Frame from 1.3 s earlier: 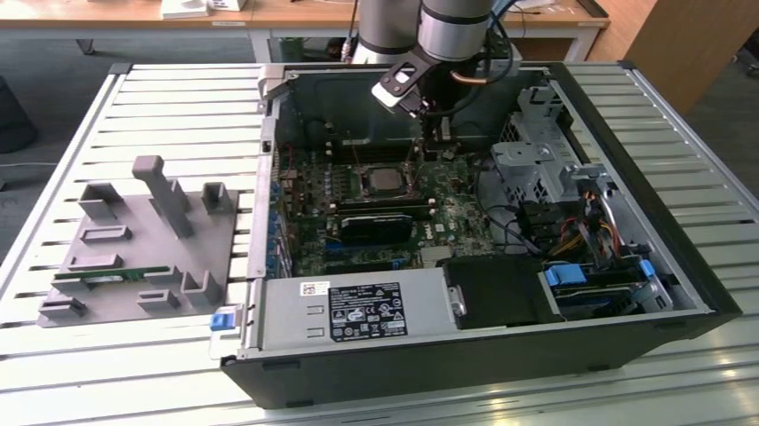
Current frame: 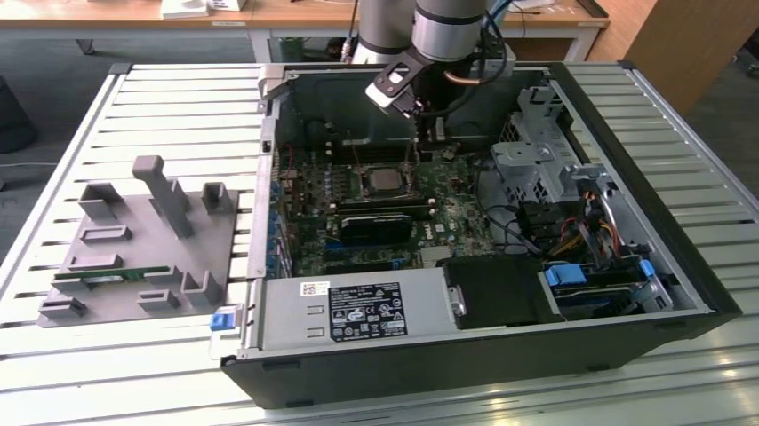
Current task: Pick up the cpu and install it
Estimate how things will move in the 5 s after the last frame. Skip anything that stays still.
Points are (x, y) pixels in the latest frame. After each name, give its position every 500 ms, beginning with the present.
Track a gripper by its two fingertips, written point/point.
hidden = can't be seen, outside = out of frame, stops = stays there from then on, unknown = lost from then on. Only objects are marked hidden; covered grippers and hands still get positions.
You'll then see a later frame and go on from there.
metal CPU socket load plate: (412, 164) (403, 170) (395, 175) (387, 180) stops
gripper: (423, 166)/(423, 166) (420, 166)/(420, 166) (415, 166)/(415, 166) (411, 167)/(411, 167) (408, 168)/(408, 168) (403, 169)/(403, 168) (394, 169)/(394, 169) (387, 170)/(387, 170) stops

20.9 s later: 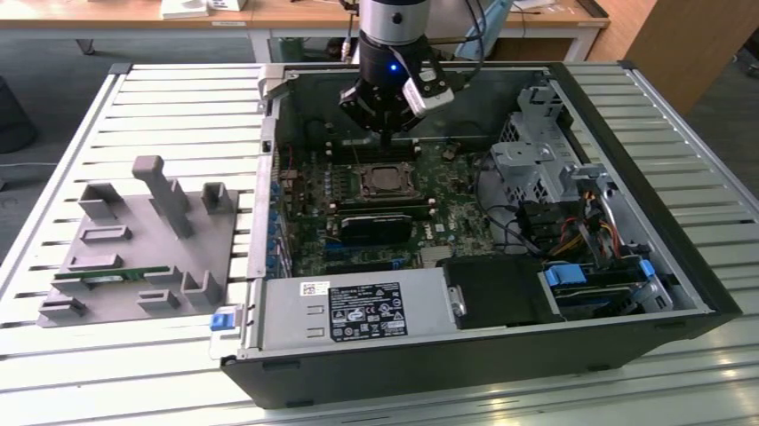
gripper: (384, 155)/(384, 155) (384, 155)/(383, 155) (381, 156)/(380, 156) (376, 156)/(376, 156) (370, 156)/(370, 156) (368, 157)/(367, 157) (366, 157)/(366, 157) stops

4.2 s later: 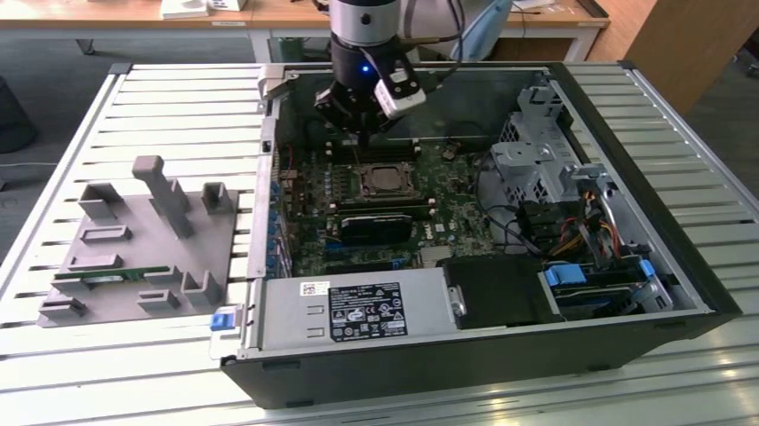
gripper: (364, 157)/(363, 157) (362, 157)/(362, 157) (360, 157)/(360, 157) (355, 158)/(355, 158) (350, 158)/(350, 158) (346, 156)/(346, 156) (344, 153)/(343, 153) (343, 150)/(342, 150) (343, 148)/(342, 148) (348, 148)/(347, 148) (351, 148)/(351, 148)

